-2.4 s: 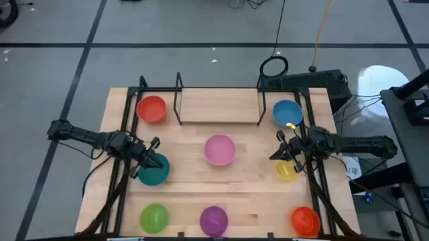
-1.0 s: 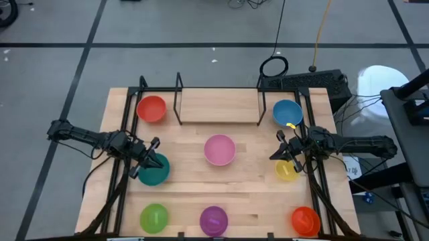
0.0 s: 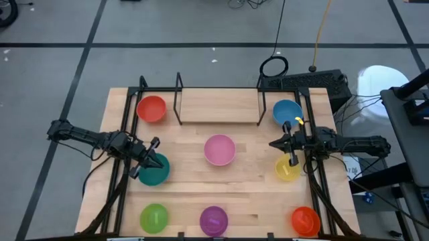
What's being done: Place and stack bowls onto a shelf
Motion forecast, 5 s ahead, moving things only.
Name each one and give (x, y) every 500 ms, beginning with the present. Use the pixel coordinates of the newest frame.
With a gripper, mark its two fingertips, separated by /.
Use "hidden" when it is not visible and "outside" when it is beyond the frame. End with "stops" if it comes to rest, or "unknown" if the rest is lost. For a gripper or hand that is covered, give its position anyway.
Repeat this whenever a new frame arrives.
robot's left gripper: (164, 168)/(163, 169) (163, 156)/(162, 158) (160, 147)/(159, 148) (155, 135)/(154, 136) (159, 127)/(158, 128) (156, 114)/(156, 115) (160, 117)/(160, 118) (172, 129)/(172, 129) (183, 134)/(184, 138) (201, 145)/(200, 150) (209, 153)/(208, 157)

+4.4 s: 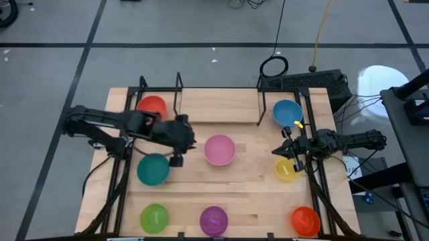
pink bowl: (220, 150) (220, 150) (220, 150) (220, 150) (220, 150) (216, 138) (211, 124) (206, 109) (198, 99) stops
robot's left gripper: (198, 143)/(197, 148) (207, 151)/(205, 156) (213, 158)/(211, 162) (214, 161)/(213, 165) (215, 162)/(213, 166) (216, 162)/(216, 162) (217, 157)/(217, 157) (210, 123)/(210, 123) (202, 111)/(202, 111) (202, 114)/(202, 114) (202, 113)/(202, 115)

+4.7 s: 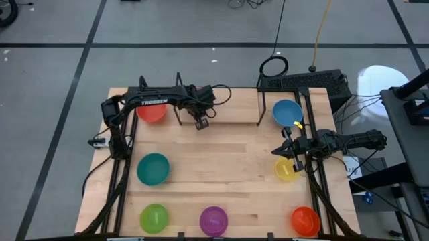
yellow bowl: (288, 169) (288, 169) (288, 169) (288, 169) (288, 169) (288, 169) (287, 169) (287, 169) (287, 169) (275, 153) (263, 137)
robot's left gripper: (202, 114)/(202, 114) (201, 113)/(202, 116) (203, 105)/(204, 108) (192, 106)/(193, 109) (193, 126)/(194, 130) (193, 139)/(193, 143) (193, 139)/(194, 143) (193, 142)/(193, 146) (192, 147)/(192, 151) stops
robot's right gripper: (271, 154)/(271, 154) (271, 154)/(271, 154) (271, 154)/(271, 154) (271, 154)/(271, 154) (273, 142)/(273, 142) (280, 154)/(280, 154) (286, 162)/(286, 161) (282, 160)/(282, 154) (283, 160)/(283, 154) (281, 157)/(281, 157) (269, 134)/(269, 134)

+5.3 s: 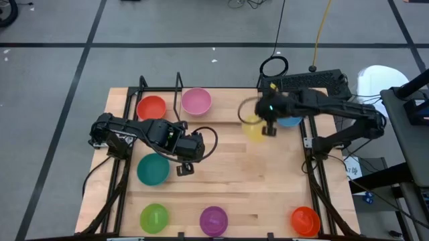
yellow bowl: (255, 128) (249, 116) (243, 104) (240, 102) (238, 102) stops
teal bowl: (153, 169) (153, 169) (153, 169) (153, 169) (153, 169) (153, 169) (153, 169) (153, 169) (153, 169) (160, 146) (167, 123)
robot's left gripper: (192, 148)/(192, 153) (192, 148)/(192, 152) (192, 148)/(192, 152) (192, 148)/(192, 152) (190, 153)/(191, 157) (181, 162)/(183, 165) (164, 171)/(167, 174) (166, 176)/(169, 178) (166, 177)/(169, 180) (167, 176)/(167, 176) (175, 148)/(175, 148)
robot's right gripper: (257, 112)/(257, 112) (241, 94)/(241, 94) (243, 90)/(243, 90) (242, 93)/(242, 92) (243, 89)/(243, 84) (252, 82)/(253, 75) (258, 84)/(261, 76) (255, 85)/(257, 78) stops

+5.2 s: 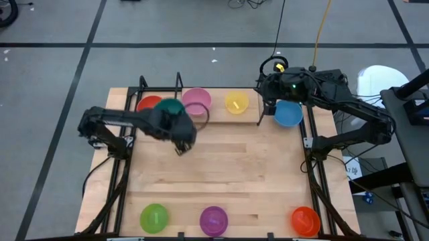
teal bowl: (170, 114) (186, 78) (196, 88) (197, 96) (197, 99) stops
robot's left gripper: (179, 129)/(179, 129) (195, 96)/(195, 96) (204, 104)/(204, 104) (202, 112)/(202, 112) (201, 110)/(202, 113) (196, 101)/(197, 105) (161, 86)/(164, 88) (151, 106)/(154, 108) (147, 119)/(149, 122) stops

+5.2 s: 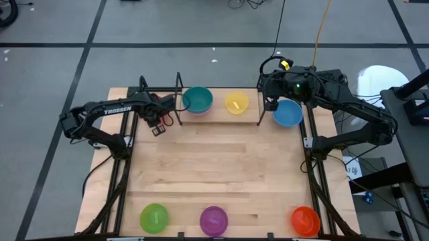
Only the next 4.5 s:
red bowl: (151, 109) (151, 108) (143, 100) (151, 73) (181, 76) (192, 92) (192, 97) (192, 99) (193, 99) (195, 100)
robot's left gripper: (152, 118)/(153, 121) (150, 120)/(152, 123) (153, 114)/(153, 114) (160, 85)/(161, 86) (192, 95)/(192, 95) (199, 110)/(199, 110) (198, 108)/(198, 108) (196, 111)/(197, 112) (195, 107)/(196, 109) (188, 105)/(189, 108)
robot's right gripper: (259, 82)/(262, 75) (259, 82)/(262, 75) (259, 82)/(262, 75) (259, 82)/(262, 75) (259, 82)/(262, 75) (260, 83)/(262, 76) (260, 83)/(262, 76) (260, 83)/(262, 76) (262, 84)/(264, 77) (279, 103)/(280, 96)

